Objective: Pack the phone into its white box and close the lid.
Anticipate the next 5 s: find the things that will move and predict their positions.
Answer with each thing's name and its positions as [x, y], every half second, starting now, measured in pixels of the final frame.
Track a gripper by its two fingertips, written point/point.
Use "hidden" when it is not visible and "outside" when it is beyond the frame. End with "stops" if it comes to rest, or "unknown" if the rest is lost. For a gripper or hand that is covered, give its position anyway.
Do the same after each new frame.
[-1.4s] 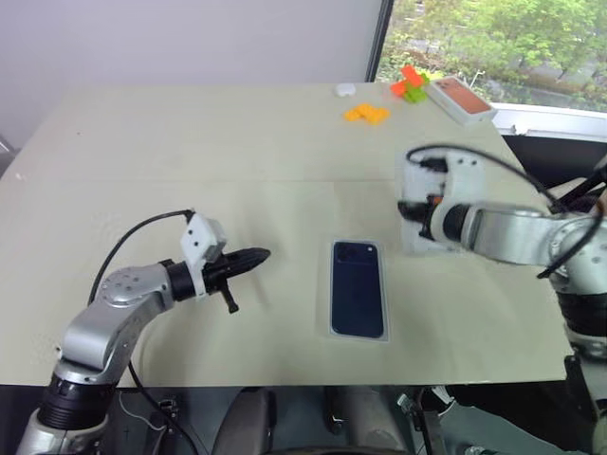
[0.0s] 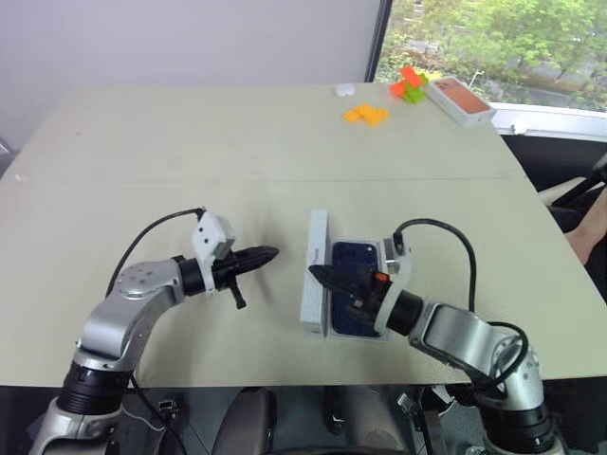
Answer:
white box lid with blue phone picture: [315, 272] [323, 274] [337, 274] [356, 287] [357, 288] stops
left gripper: [279, 250]/[277, 252] [310, 258]/[308, 260] [338, 266]/[336, 268] [345, 263]/[343, 264] [294, 254]/[292, 256] [304, 262]/[303, 264] [314, 267]/[312, 269] [319, 267]/[317, 269] [331, 275]/[329, 277] [342, 276]/[340, 278] [319, 267]/[317, 269]
right gripper: [308, 268]/[320, 270] [335, 250]/[338, 247] [357, 261]/[365, 256] [382, 245]/[404, 234] [411, 252]/[416, 249] [384, 275]/[386, 274] [383, 280]/[385, 278] [392, 269]/[394, 268] [393, 276]/[395, 275] [391, 282]/[393, 280] [395, 272]/[397, 271]

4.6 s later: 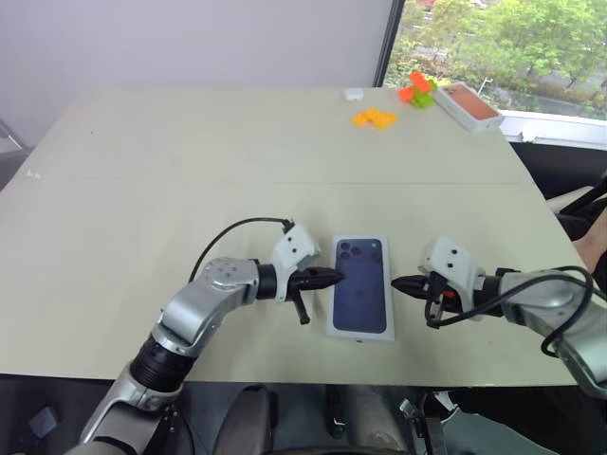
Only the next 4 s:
left gripper: [344, 276]/[342, 278] [312, 265]/[310, 267] [329, 279]/[327, 281] [334, 279]/[332, 281] [337, 277]/[335, 279] [341, 270]/[340, 272] [349, 257]/[347, 259] [358, 262]/[356, 264] [354, 254]/[352, 256]
right gripper: [391, 283]/[393, 282] [396, 269]/[398, 268] [398, 273]/[400, 272] [395, 274]/[396, 273] [397, 277]/[399, 276] [393, 281]/[395, 280] [383, 285]/[385, 284] [378, 301]/[380, 300] [380, 292]/[382, 291]

